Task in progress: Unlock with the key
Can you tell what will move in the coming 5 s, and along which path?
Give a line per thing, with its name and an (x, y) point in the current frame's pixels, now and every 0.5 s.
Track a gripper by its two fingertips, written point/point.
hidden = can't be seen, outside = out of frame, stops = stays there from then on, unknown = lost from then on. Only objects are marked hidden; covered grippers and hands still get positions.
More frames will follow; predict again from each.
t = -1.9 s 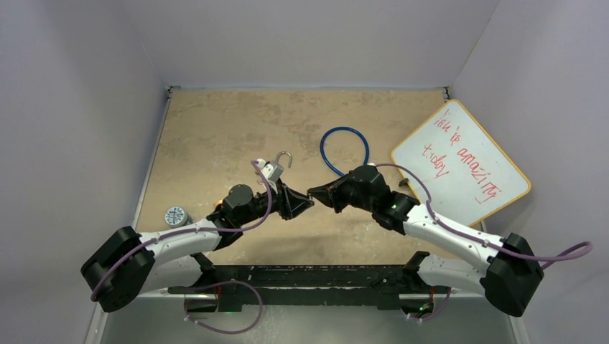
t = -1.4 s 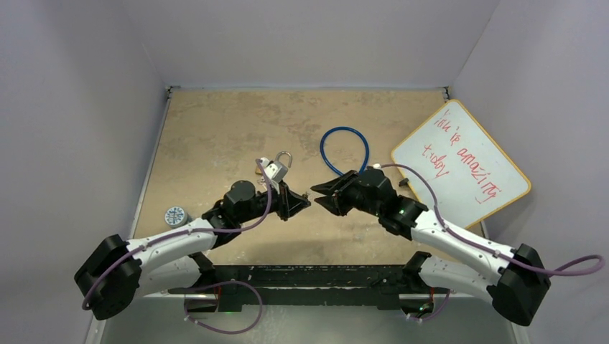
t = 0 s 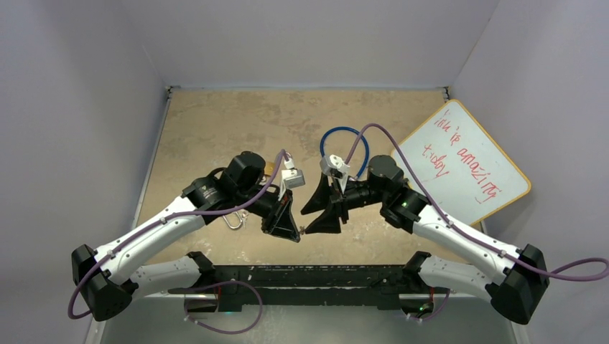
small cable-lock keys: (302, 231) (303, 234) (301, 229) (299, 195) (295, 184) (296, 183) (295, 191) (294, 213) (294, 218) (310, 211) (340, 196)
robot's left gripper: (300, 237)/(300, 239) (300, 236)/(301, 238) (297, 227)/(299, 239) (281, 190)/(290, 203) (291, 177)/(294, 178) (292, 176)/(292, 176) (290, 186)/(291, 187) (290, 207)/(290, 208) (290, 210)/(290, 211) (288, 200)/(292, 210) (267, 173)/(284, 181)
robot's right gripper: (304, 229)/(301, 213) (300, 232)/(299, 227) (300, 226)/(300, 226) (302, 189)/(302, 189) (298, 178)/(298, 178) (298, 177)/(298, 176) (300, 185)/(304, 175) (293, 211)/(292, 200) (292, 213)/(292, 212) (292, 208)/(292, 208) (321, 184)/(321, 184)

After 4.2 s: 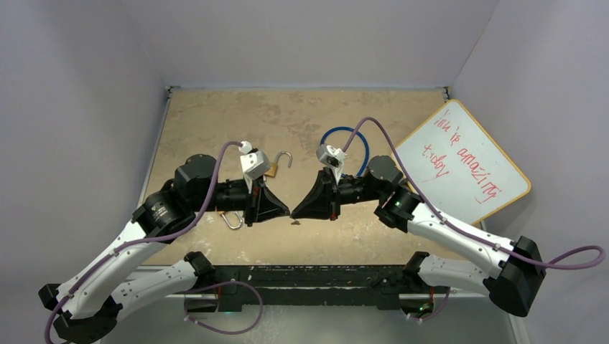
blue cable lock: (344, 156) (344, 156) (344, 156) (344, 156) (344, 160) (335, 167) (317, 173) (320, 175) (322, 180) (323, 184) (328, 184)
small cable-lock keys: (294, 220) (324, 204) (353, 189) (368, 194) (371, 201) (360, 207) (336, 215) (325, 216) (320, 219) (317, 221) (315, 225)
robot's left gripper: (289, 210)/(290, 211) (276, 184)/(288, 198) (284, 170)/(302, 174) (316, 173)/(333, 170) (323, 164)/(332, 163) (304, 167)/(306, 167) (288, 175)/(298, 175) (296, 182)/(298, 182) (302, 189)/(304, 189) stops
robot's right gripper: (292, 213)/(292, 213) (294, 200)/(294, 200) (350, 178)/(350, 178) (377, 191)/(377, 191) (373, 196)/(373, 196) (363, 202)/(363, 202) (336, 210)/(336, 210) (326, 212)/(326, 212) (322, 227)/(322, 227) (317, 218)/(317, 218) (315, 223)/(315, 223)

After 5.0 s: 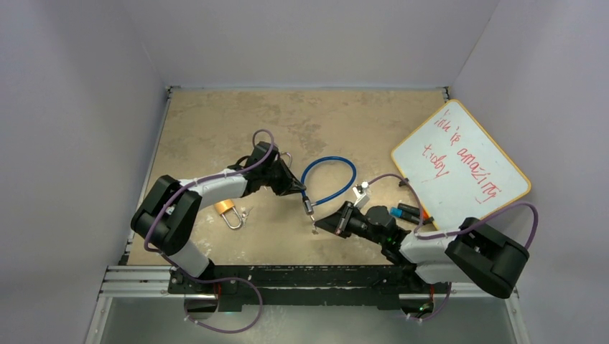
small cable-lock keys: (315, 225) (312, 222) (313, 224) (314, 223) (314, 222) (314, 222) (314, 222) (312, 222) (311, 222) (311, 219) (307, 216)
robot's right gripper: (315, 223)/(315, 223) (313, 219)/(313, 219) (314, 220)/(314, 220) (315, 220)/(315, 220) (315, 220)/(315, 220) (315, 220)/(315, 220) (315, 220)/(315, 220) (314, 220)/(314, 220) (313, 218)/(313, 218) (314, 215)/(314, 215) (308, 211)/(308, 211)

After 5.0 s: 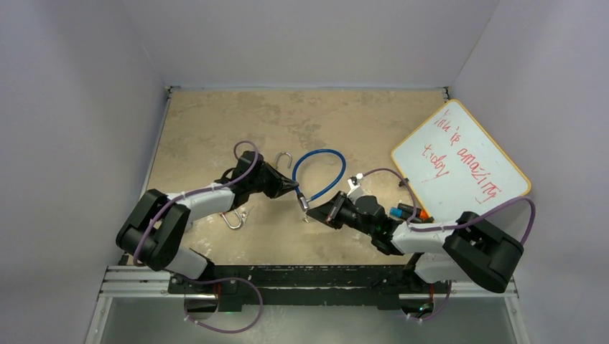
blue cable lock: (319, 178) (323, 168) (318, 153) (314, 138) (307, 126) (302, 124) (308, 130) (310, 140) (316, 154) (323, 169) (328, 180)
small cable-lock keys: (306, 216) (305, 212) (309, 205) (312, 199) (312, 192) (309, 188) (309, 191) (305, 197) (297, 199) (299, 193) (292, 183)
robot's left gripper: (297, 186)/(298, 185) (298, 178)/(299, 176) (299, 161)/(300, 160) (296, 148)/(295, 148) (291, 142)/(291, 142) (291, 143)/(291, 142) (290, 147)/(290, 146) (289, 159)/(289, 158) (287, 161)/(288, 160) (299, 144)/(301, 144) (298, 154)/(305, 153)
robot's right gripper: (308, 211)/(308, 211) (307, 207)/(307, 207) (311, 197)/(311, 197) (314, 189)/(314, 189) (325, 192)/(318, 201) (325, 179)/(332, 178) (304, 165)/(317, 160) (311, 160)/(312, 160) (329, 181)/(331, 181) (338, 215)/(339, 215) (348, 206)/(353, 207)

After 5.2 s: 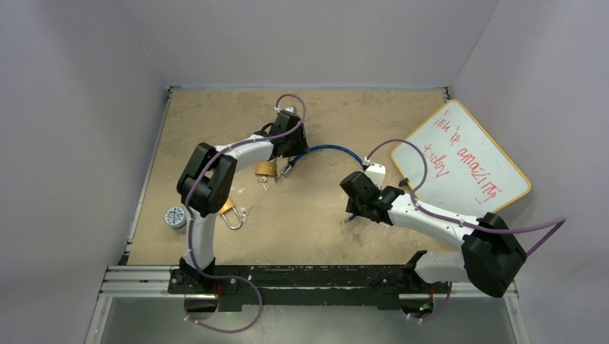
bunch of silver keys: (245, 215) (245, 215) (245, 215) (245, 215) (245, 215) (245, 217) (245, 219) (263, 219) (270, 227) stops
robot's left gripper: (297, 152)/(308, 150) (290, 135)/(307, 134) (248, 156)/(269, 155) (242, 169)/(262, 170) (243, 202)/(254, 201) (240, 210)/(250, 209) (245, 210)/(248, 210) (262, 215)/(263, 215) (263, 217)/(278, 216) (233, 198)/(245, 193) (209, 197)/(220, 191)
robot's right gripper: (353, 205)/(363, 207) (361, 185)/(380, 190) (343, 180)/(368, 188) (322, 174)/(346, 180) (310, 179)/(330, 183) (305, 198)/(322, 200) (309, 201)/(326, 203) (301, 203)/(317, 205) (297, 209)/(310, 211) (269, 214)/(277, 212) (266, 223)/(273, 217)

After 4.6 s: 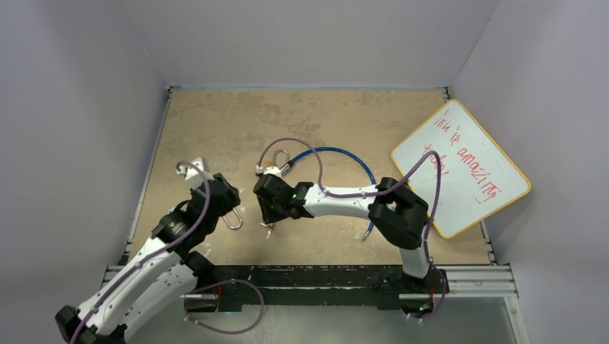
bunch of silver keys: (269, 227) (273, 227) (276, 226) (276, 226) (277, 227) (278, 226) (281, 222) (282, 226) (278, 232) (273, 234) (273, 234)
robot's left gripper: (225, 195)/(236, 190) (209, 197)/(220, 190) (201, 198)/(212, 191) (200, 199)/(211, 192) (201, 201)/(214, 192) (223, 218)/(236, 211) (250, 220)/(262, 214) (265, 218)/(276, 210) (274, 214)/(279, 209) (258, 221)/(265, 215) (246, 221)/(253, 215)
robot's right gripper: (265, 218)/(273, 215) (268, 225)/(275, 217) (266, 228)/(272, 220) (270, 228)/(274, 223) (273, 221)/(273, 221) (277, 218)/(277, 218) (280, 208)/(280, 208) (279, 216)/(279, 216) (277, 218)/(277, 218) (270, 221)/(276, 217) (269, 233)/(276, 227)

